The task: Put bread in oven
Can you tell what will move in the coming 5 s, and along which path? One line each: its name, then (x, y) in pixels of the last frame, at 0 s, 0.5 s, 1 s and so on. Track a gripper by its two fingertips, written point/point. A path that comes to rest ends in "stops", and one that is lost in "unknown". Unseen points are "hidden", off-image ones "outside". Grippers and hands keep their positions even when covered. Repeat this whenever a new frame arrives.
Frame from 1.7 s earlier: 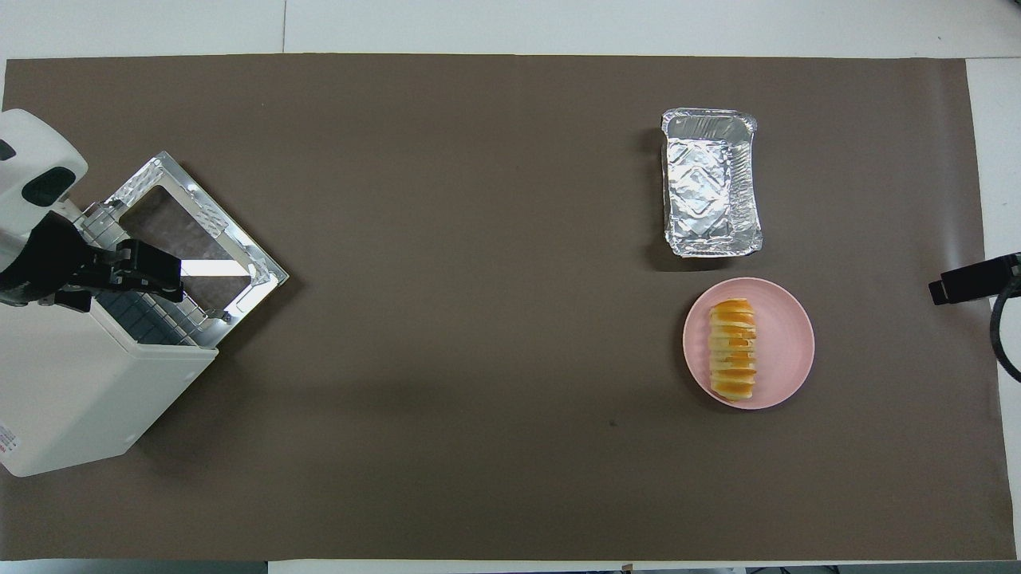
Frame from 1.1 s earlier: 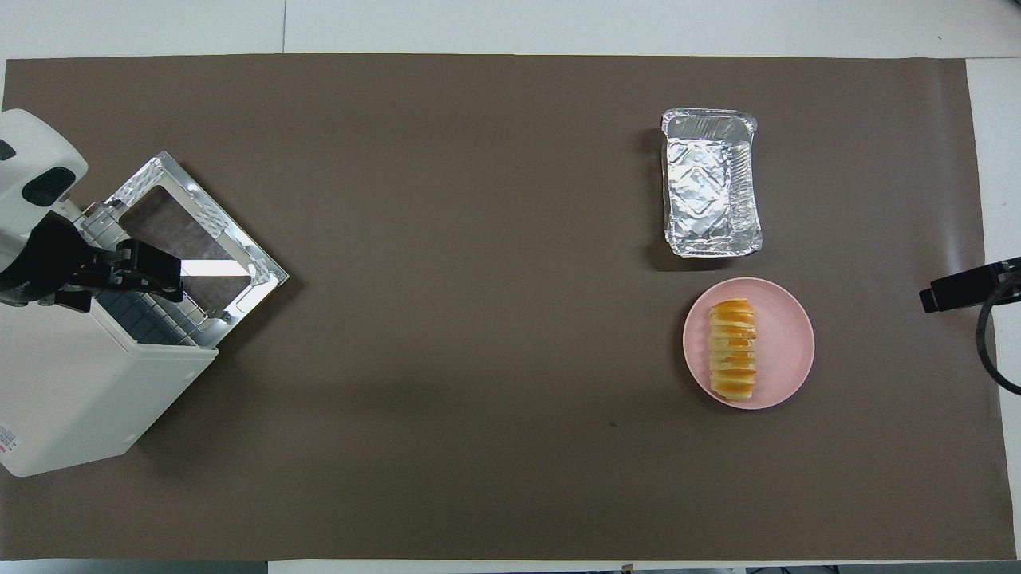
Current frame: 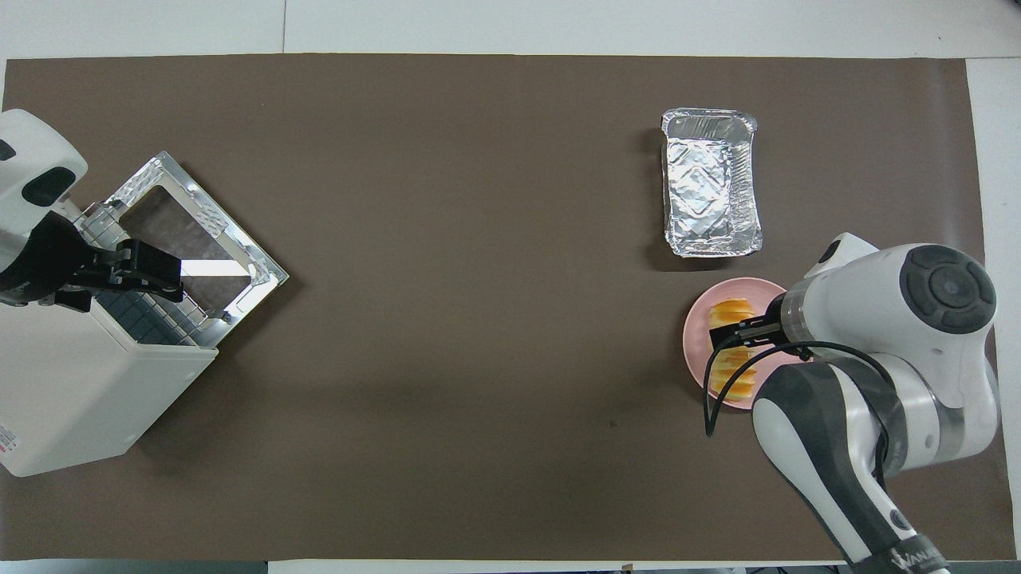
golden ridged bread loaf: (732, 349) (732, 349) (732, 349) (730, 349) (747, 323) (768, 282) (751, 189) (714, 175) (699, 175) stops
robot's right gripper: (778, 325)/(718, 336) (756, 314)/(700, 325) (750, 320)/(698, 330) (730, 323)/(713, 327) (732, 323)/(724, 324) (767, 253)/(758, 255) (751, 166)/(742, 167) (719, 152)/(711, 153) (709, 148)/(694, 149) (754, 144)/(699, 148) (782, 144)/(729, 153)

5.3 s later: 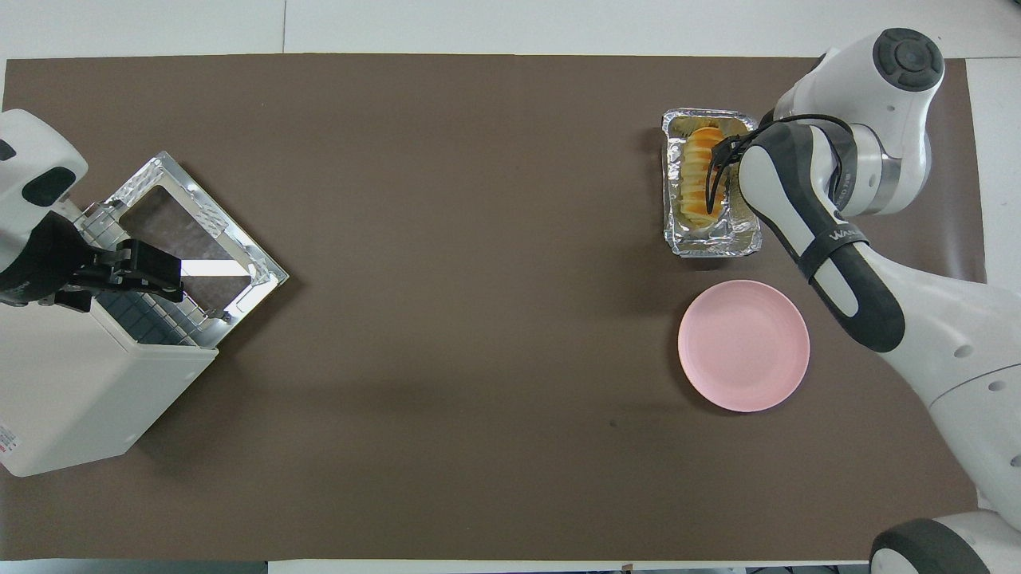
golden ridged bread loaf: (700, 175) (713, 174) (703, 179) (670, 180) (594, 191) (498, 217) (480, 244) (469, 262) stops
aluminium foil tray: (710, 182) (710, 183) (710, 186) (677, 185) (597, 194) (498, 219) (478, 249) (467, 269) stops
robot's left gripper: (172, 290)/(83, 301) (172, 290)/(83, 301) (172, 290)/(83, 301) (172, 290)/(83, 301) (172, 290)/(83, 301) (172, 290)/(83, 301) (172, 290)/(83, 301) (172, 290)/(83, 301) (174, 291)/(86, 301) (288, 271)/(203, 273) (478, 241)/(409, 245)
robot's right gripper: (769, 154)/(721, 162) (742, 162)/(735, 163) (739, 163)/(738, 163) (737, 159)/(736, 159) (625, 175)/(624, 175) (539, 202)/(537, 202) (512, 231)/(511, 231) (521, 245)/(506, 245) (604, 211)/(547, 199) (726, 175)/(665, 169) (854, 192)/(790, 196)

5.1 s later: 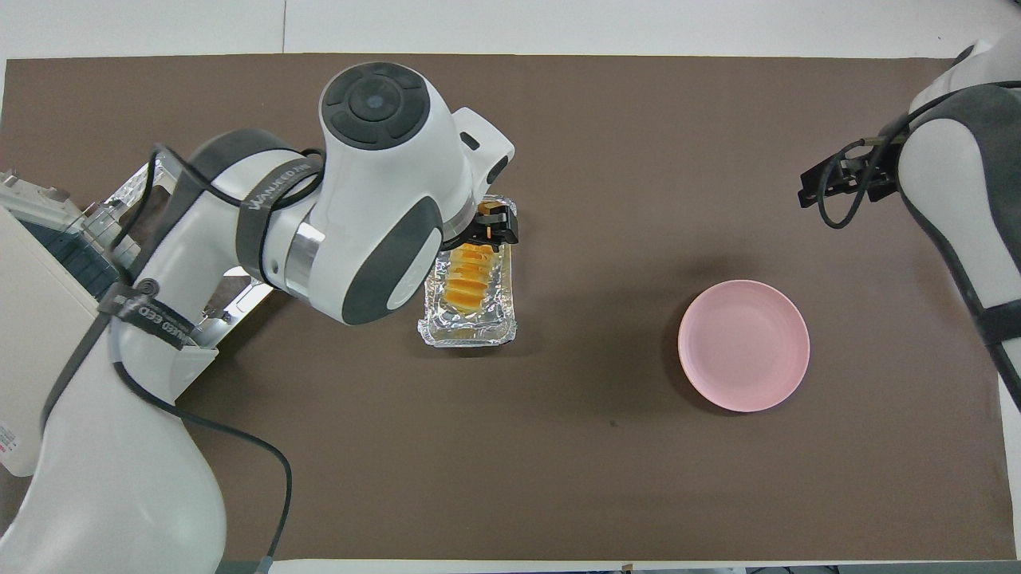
golden ridged bread loaf: (469, 262) hidden (469, 262) (469, 262) (469, 262) hidden (198, 190) (96, 199) (99, 261) (99, 273) (105, 281)
aluminium foil tray: (467, 269) (467, 269) (467, 269) (467, 269) (463, 268) (370, 236) (196, 203) (96, 211) (102, 266) (99, 273) (104, 279)
robot's left gripper: (488, 241)/(420, 245) (534, 261)/(474, 268) (528, 270)/(492, 275) (522, 272)/(492, 276) (503, 281)/(502, 281) (413, 218)/(412, 218) (186, 159)/(185, 160) (151, 203)/(150, 204) (144, 243)/(143, 244) (139, 261)/(138, 262) (141, 269)/(140, 270)
robot's right gripper: (868, 194)/(804, 199) (958, 203)/(881, 216) (1003, 236)/(917, 249) (1009, 266)/(919, 276) (1017, 267)/(927, 275) stops

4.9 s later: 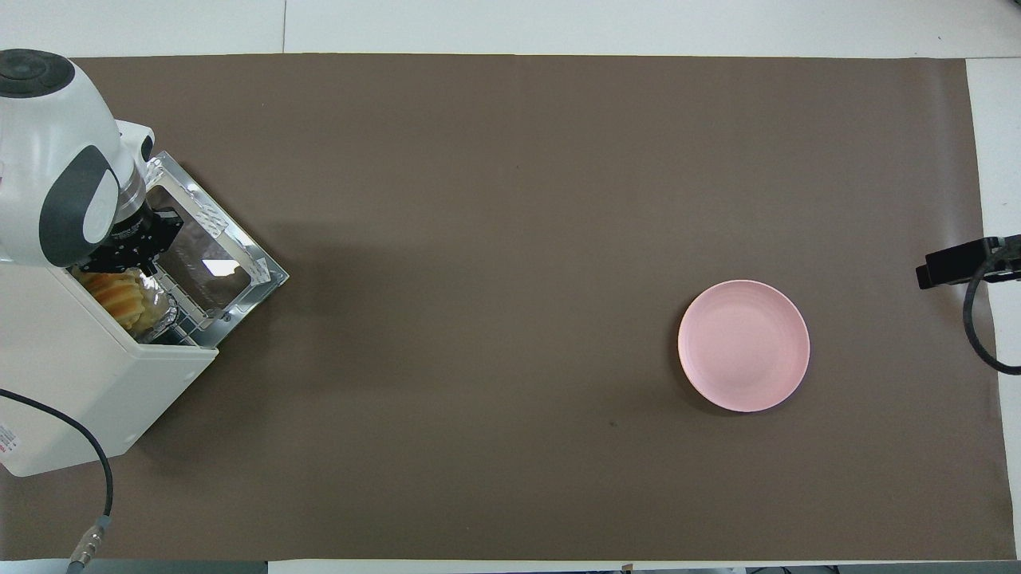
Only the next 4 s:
robot's left gripper: (143, 267)/(141, 267) (143, 265)/(121, 276) (174, 220)/(106, 250) (154, 169)/(73, 195) (119, 241)/(21, 255) (107, 288)/(10, 296) (127, 290)/(32, 295) (143, 301)/(52, 305) (149, 302)/(60, 306)

